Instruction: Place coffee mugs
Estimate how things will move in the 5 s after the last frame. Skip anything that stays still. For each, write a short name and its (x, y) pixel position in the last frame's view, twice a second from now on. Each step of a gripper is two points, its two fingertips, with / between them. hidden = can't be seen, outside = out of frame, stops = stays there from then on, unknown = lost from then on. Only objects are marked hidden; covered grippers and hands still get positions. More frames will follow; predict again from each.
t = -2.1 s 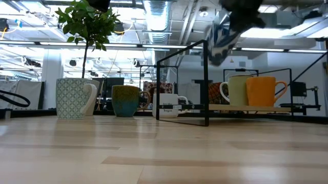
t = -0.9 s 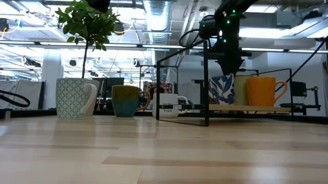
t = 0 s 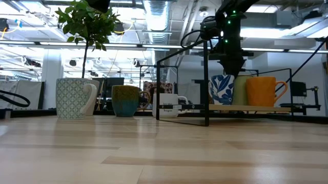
green and white patterned mug: (74, 99) (74, 99) (74, 99) (74, 99) (74, 99) (74, 99) (74, 99) (74, 99) (75, 99) (83, 98) (92, 96)
robot's left gripper: outside outside outside (124, 1)/(124, 1) (116, 29)/(116, 29) (89, 70)/(91, 70) (77, 77)/(77, 77) (79, 91)/(79, 91) (75, 103)/(75, 103) (89, 98)/(89, 98) (100, 86)/(100, 86)
robot's right gripper: (231, 79)/(235, 78) (229, 60)/(233, 60) (238, 32)/(241, 34) (229, 23)/(229, 29) (229, 23)/(229, 29) (229, 25)/(230, 30) stops

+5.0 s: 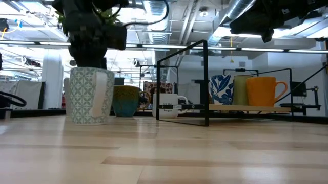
green and white patterned mug: (92, 96) (111, 93) (157, 90) (207, 91) (223, 91) (239, 92) (249, 93) (249, 93) (251, 93) (256, 93) (258, 94)
robot's left gripper: (100, 86)/(100, 86) (121, 83)/(121, 83) (187, 66)/(187, 66) (246, 68)/(246, 68) (270, 51)/(270, 51) outside outside outside outside stops
robot's right gripper: (230, 27)/(230, 32) (230, 27)/(230, 32) (230, 27)/(230, 33) (230, 27)/(230, 32) (230, 27)/(230, 32) (230, 26)/(230, 32) (234, 11)/(231, 22) (246, 31)/(245, 40) (243, 52)/(242, 60) (254, 81)/(252, 85) (255, 57)/(255, 57)

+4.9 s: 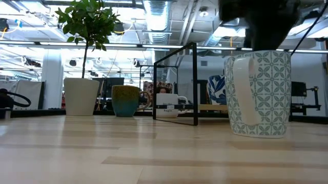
green and white patterned mug: (258, 94) (258, 94) (258, 94) (257, 94) (257, 94) (257, 94) (270, 81) (248, 62) (245, 72) (242, 82) (240, 88)
robot's right gripper: (257, 69)/(257, 69) (239, 34)/(239, 34) (263, 29)/(260, 38) (249, 63)/(248, 67) (249, 67)/(248, 70) (251, 83)/(249, 83) (265, 65)/(265, 65) (255, 53)/(256, 53) (253, 74)/(254, 74) (250, 76)/(254, 76) (248, 75)/(253, 75)

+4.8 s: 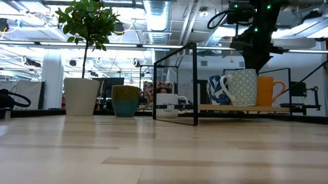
teal and olive mug: (129, 101) (129, 101) (129, 101) (129, 101) (129, 101) (129, 101) (127, 100) (120, 99) (119, 89) (128, 57) (145, 36)
robot's left gripper: outside outside outside outside (126, 58)/(128, 58) (130, 74)/(133, 74) (128, 89)/(131, 91) (124, 96)/(127, 97) (119, 90)/(119, 90) (112, 54)/(112, 53) outside
robot's right gripper: (247, 75)/(252, 75) (243, 62)/(248, 62) (211, 18)/(213, 23) (208, 9)/(208, 14) (209, 8)/(209, 14) (210, 9)/(210, 15) (211, 15)/(211, 20) (210, 22)/(210, 27) (210, 22)/(210, 27) (210, 19)/(210, 24) (208, 15)/(208, 20)

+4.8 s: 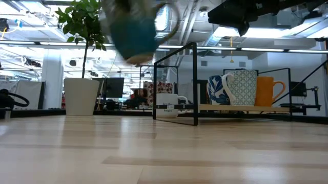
teal and olive mug: (137, 29) (157, 47) (177, 66) (194, 81) (198, 83) (200, 84) (200, 86) stops
robot's left gripper: (132, 10)/(131, 9) (169, 7)/(169, 7) (192, 47)/(192, 46) (197, 73)/(197, 73) (199, 75)/(199, 75) (201, 77)/(201, 76) (203, 76)/(204, 76) (203, 64)/(204, 62) (178, 30)/(180, 28) (180, 55)/(182, 53) (161, 68)/(163, 67)
robot's right gripper: (208, 16)/(209, 21) (210, 11)/(210, 16) outside outside outside outside outside outside outside outside outside

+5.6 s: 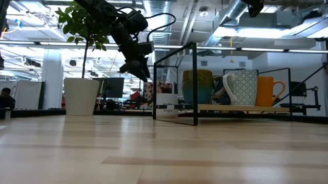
white mug with lettering: (168, 106) (168, 106) (168, 106) (169, 106) (171, 106) (170, 106) (170, 106) (169, 106) (162, 105) (155, 105) (141, 103)
robot's left gripper: (150, 77)/(148, 81) (160, 88)/(156, 93) (159, 79)/(156, 85) (158, 86)/(156, 91) (160, 92)/(157, 97) (159, 85)/(155, 91) (157, 92)/(153, 97) (160, 96)/(156, 101) (157, 100)/(157, 100) (149, 96)/(149, 96) (127, 83)/(127, 83)
robot's right gripper: outside outside outside outside/(221, 1) stops

